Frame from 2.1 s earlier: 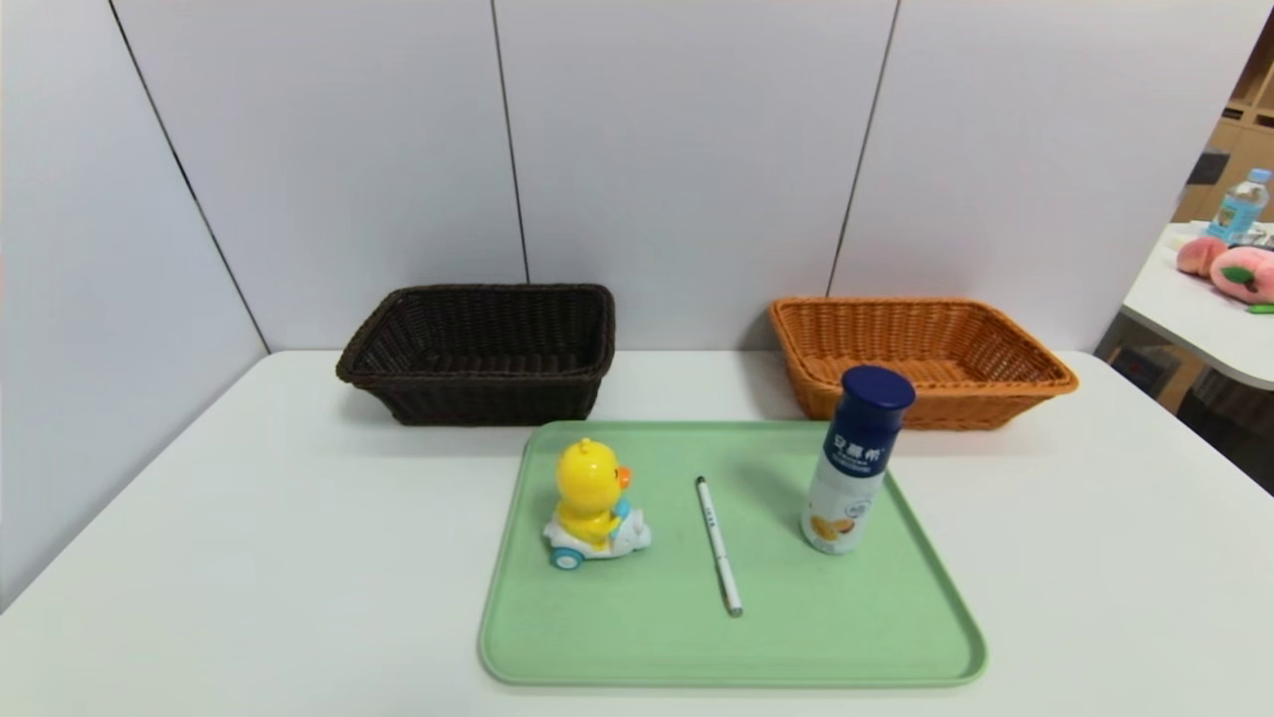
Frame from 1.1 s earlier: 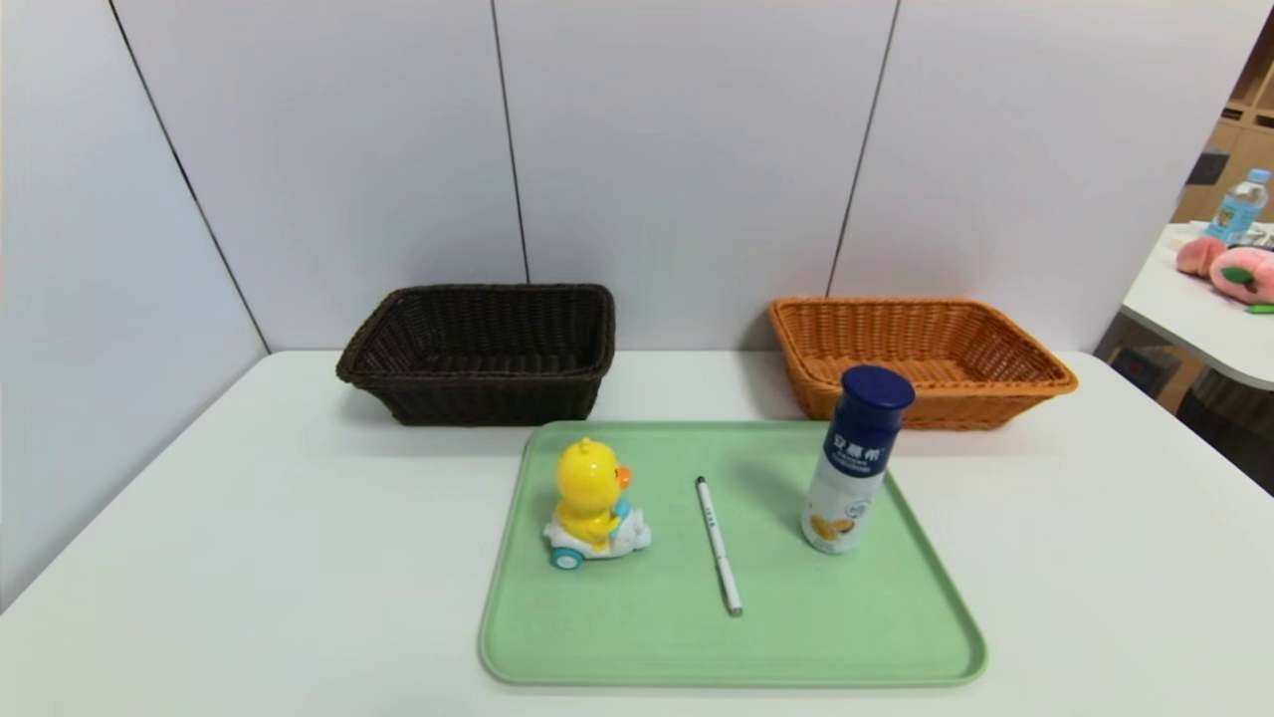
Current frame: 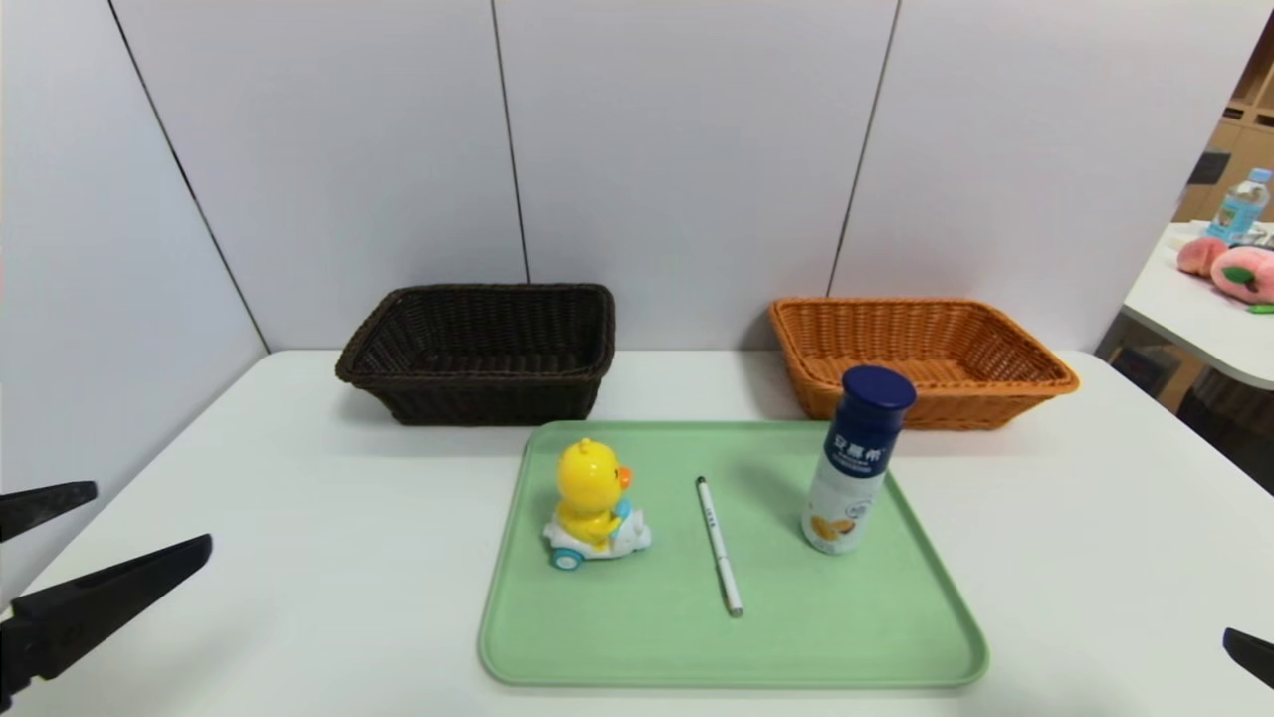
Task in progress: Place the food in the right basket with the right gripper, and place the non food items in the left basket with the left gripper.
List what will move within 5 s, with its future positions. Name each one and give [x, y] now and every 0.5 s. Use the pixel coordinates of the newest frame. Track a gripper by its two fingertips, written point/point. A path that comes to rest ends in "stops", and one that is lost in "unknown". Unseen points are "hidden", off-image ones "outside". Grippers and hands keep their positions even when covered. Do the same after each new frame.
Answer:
robot's left gripper: [98, 471]/[211, 513] [294, 465]/[368, 516] [441, 462]/[493, 537] [500, 490]/[515, 601] [536, 462]/[552, 555] [573, 481]/[589, 571] [601, 486]/[619, 575] [619, 486]/[639, 574] [622, 497]/[636, 556] [625, 503]/[634, 543] [624, 485]/[635, 522]
robot's right gripper: [1238, 614]/outside [1148, 586]/[1249, 540] [1073, 536]/[1165, 484] [1042, 532]/[1132, 482] [1034, 531]/[1123, 482] [1033, 531]/[1122, 483] [1034, 532]/[1124, 484] [1037, 532]/[1127, 485] stops

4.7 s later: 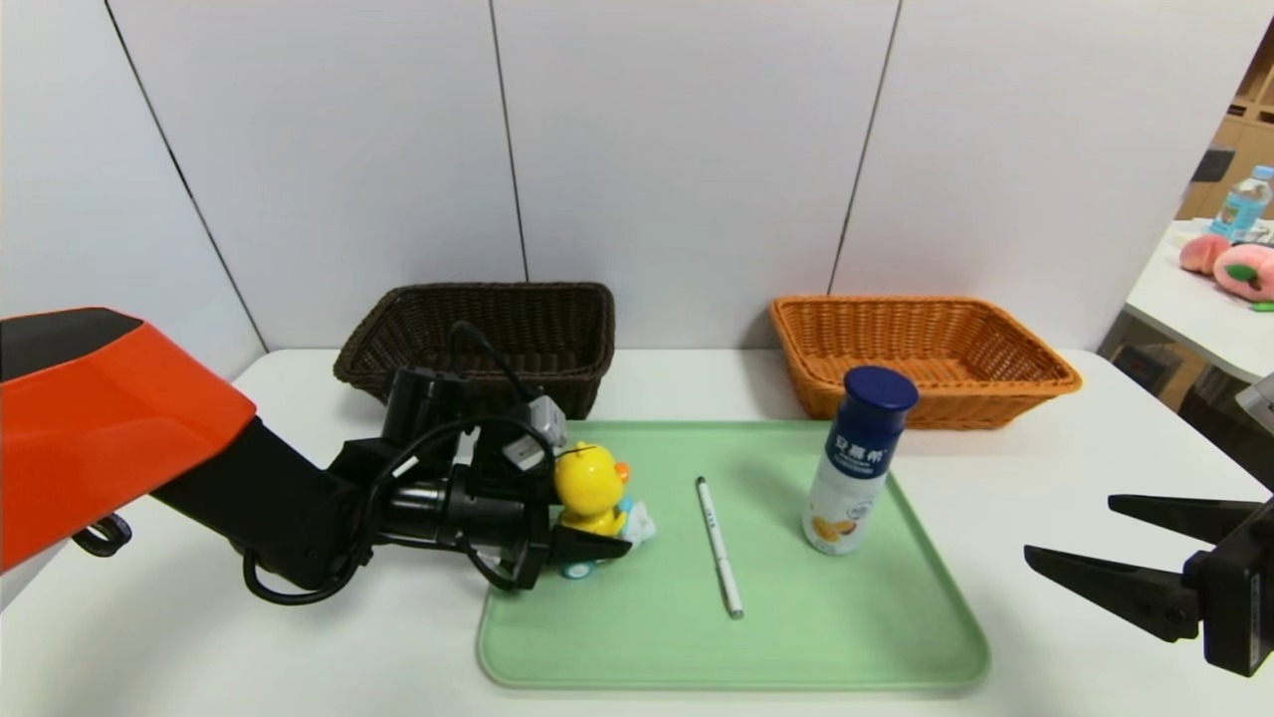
yellow duck toy on scooter: [595, 508] [597, 469] [560, 354] [505, 256] [462, 248] [476, 286] [504, 324] [490, 329] stops
robot's left gripper: [624, 501]/[634, 541] [626, 458]/[638, 494] [608, 355]/[627, 385] [521, 235]/[544, 253] [476, 253]/[501, 262] [478, 290]/[503, 298] [473, 306]/[508, 316] [462, 291]/[511, 306] [477, 270]/[540, 285] [562, 344]/[651, 372] [621, 438]/[731, 474]
robot's right gripper: [1040, 531]/[1131, 484] [1046, 535]/[1137, 488] [1052, 535]/[1145, 488] [1059, 532]/[1152, 489] [1061, 534]/[1154, 490] [1062, 536]/[1156, 493] [1066, 538]/[1160, 495] [1066, 537]/[1160, 496] [1074, 534]/[1169, 494] [1077, 539]/[1173, 498] [1086, 567]/[1182, 524]

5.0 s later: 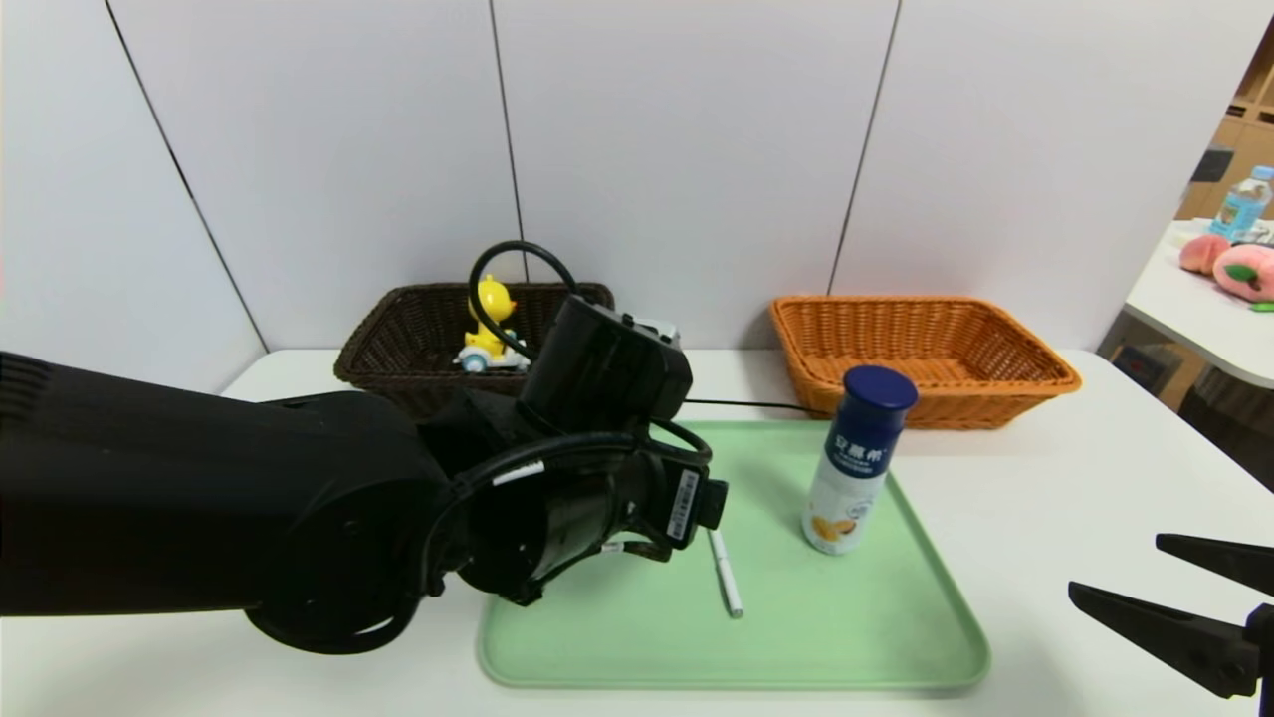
robot's left gripper: [621, 438]/[731, 474] [636, 481]/[743, 508] [641, 486]/[747, 507] [643, 492]/[751, 507] [650, 504]/[755, 518] [648, 507]/[751, 518] [642, 506]/[744, 514] [641, 507]/[742, 515] [641, 506]/[742, 512] [642, 508]/[744, 511] [644, 516]/[747, 517]
robot's right gripper: [1086, 567]/[1182, 524] [1087, 565]/[1183, 526] [1089, 574]/[1185, 536] [1095, 579]/[1191, 542] [1101, 583]/[1197, 545] [1109, 587]/[1204, 550] stops

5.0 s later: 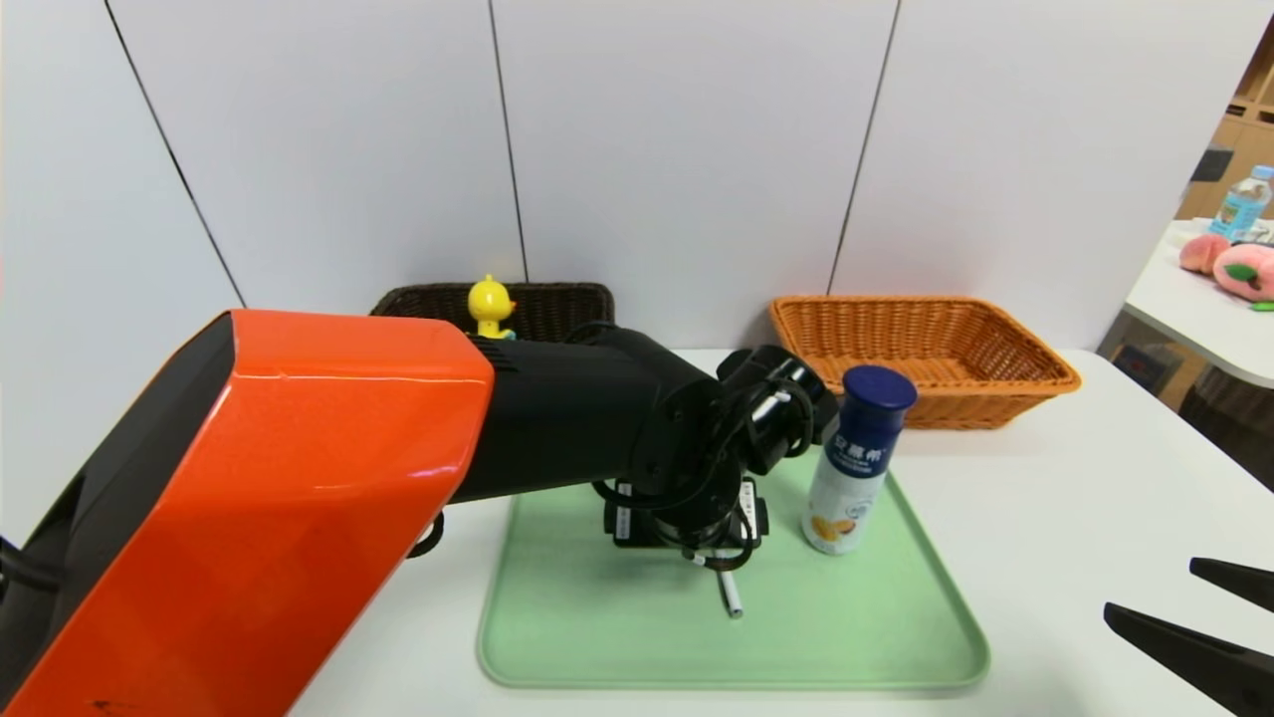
white pen: [719, 546] [719, 546] [719, 546] [710, 547] [689, 545] [669, 527] [620, 469] [516, 365] [485, 311] [479, 304] [479, 325]
robot's left gripper: [644, 516]/[747, 517] [643, 517]/[745, 520] [640, 517]/[742, 522] [644, 518]/[738, 523] [684, 520]/[697, 520] [688, 520]/[691, 520] [645, 440]/[649, 440] [530, 316]/[534, 317] [481, 282]/[484, 284] [490, 286]/[492, 288] [479, 309]/[480, 311]

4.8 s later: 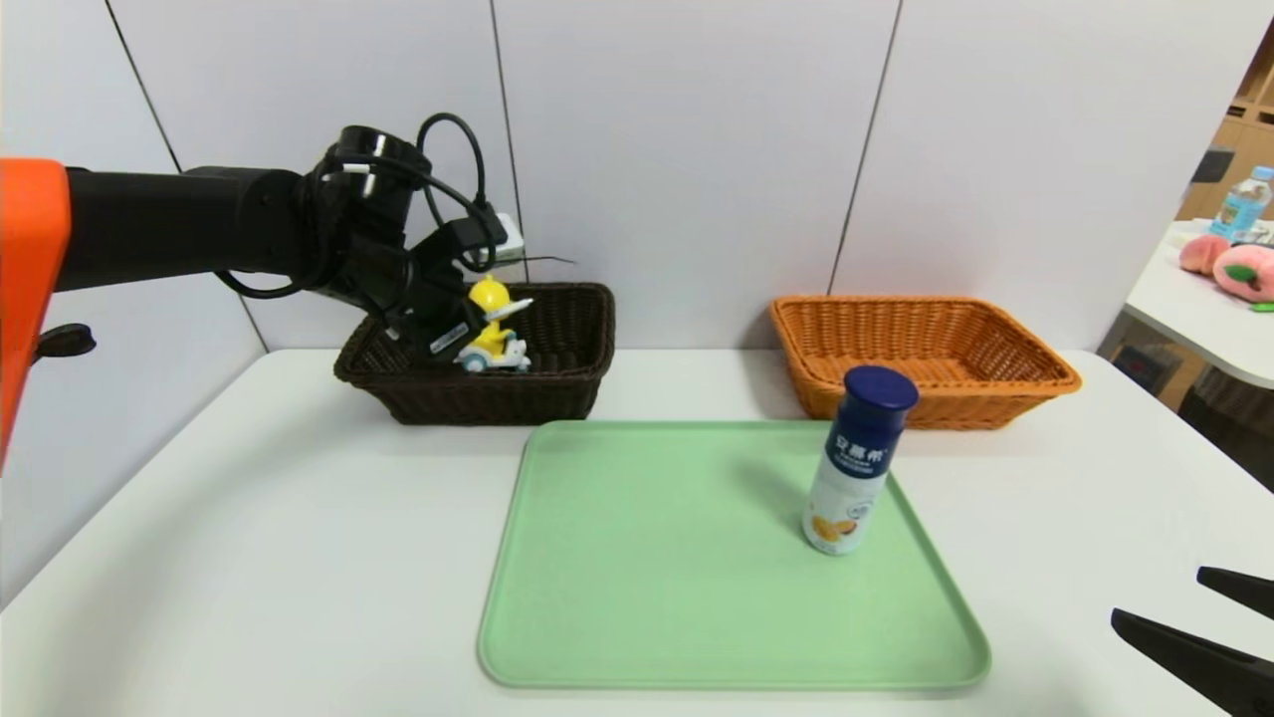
white pen: [480, 323] [478, 328] [475, 337] [474, 361] hidden hidden hidden hidden hidden hidden hidden
robot's left gripper: [483, 308]/[485, 310] [478, 314]/[479, 316] [474, 304]/[484, 320] [462, 281]/[493, 326] [451, 296]/[521, 329] [449, 398]/[537, 430] [442, 426]/[531, 487] [440, 435]/[528, 497] [444, 439]/[532, 501] stops
robot's right gripper: [1128, 594]/[1223, 559] [1126, 593]/[1221, 558] [1126, 593]/[1222, 559] [1127, 592]/[1223, 558] [1126, 596]/[1220, 558] [1110, 583]/[1195, 535] [1043, 548]/[1124, 491] [934, 501]/[1009, 444] [874, 467]/[951, 419] [836, 429]/[915, 387] [814, 428]/[893, 386]

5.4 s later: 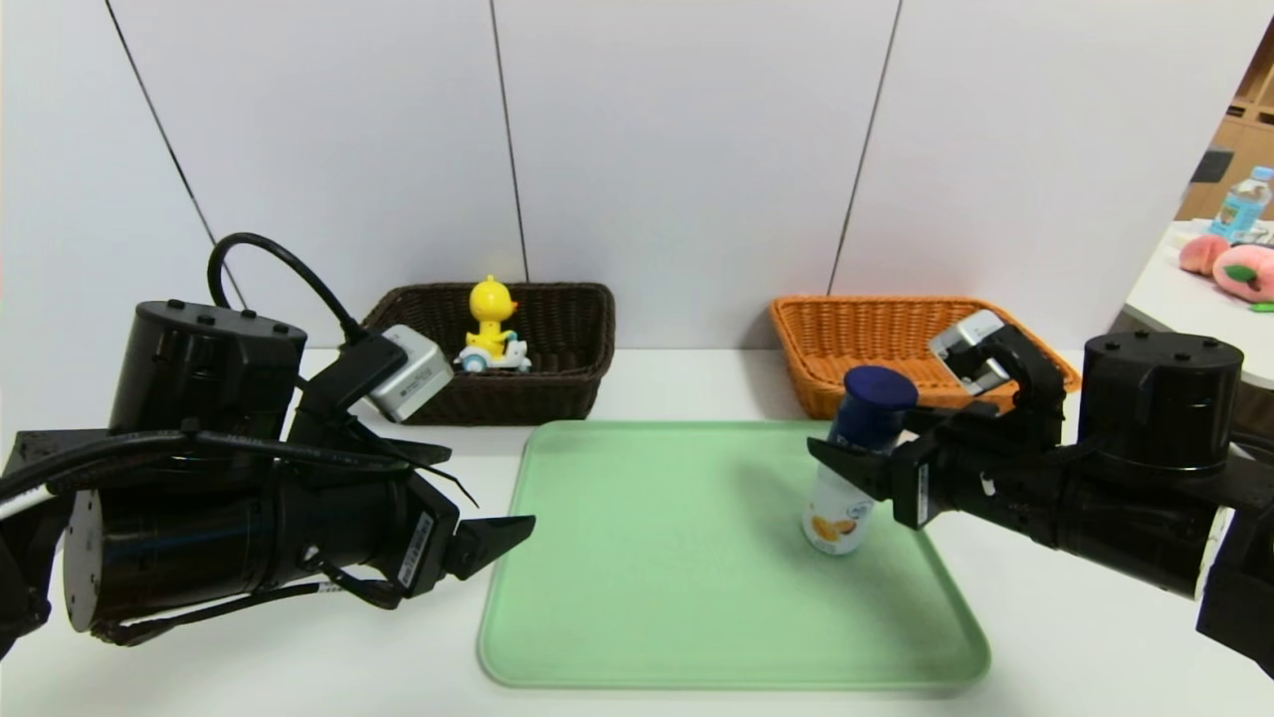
yogurt bottle with blue cap: [854, 460] [862, 455] [862, 432] [871, 375] [900, 295] [941, 245] [948, 253] [933, 286] [922, 303] [923, 310] [924, 315]
robot's right gripper: [823, 424]/[886, 391] [839, 416]/[873, 399] [840, 391]/[875, 376] [850, 339]/[887, 326] [879, 247]/[920, 239] [942, 179]/[985, 176] [943, 198]/[985, 195] [930, 237]/[968, 235] [915, 255]/[951, 254] [901, 261]/[963, 259] [909, 259]/[987, 257]

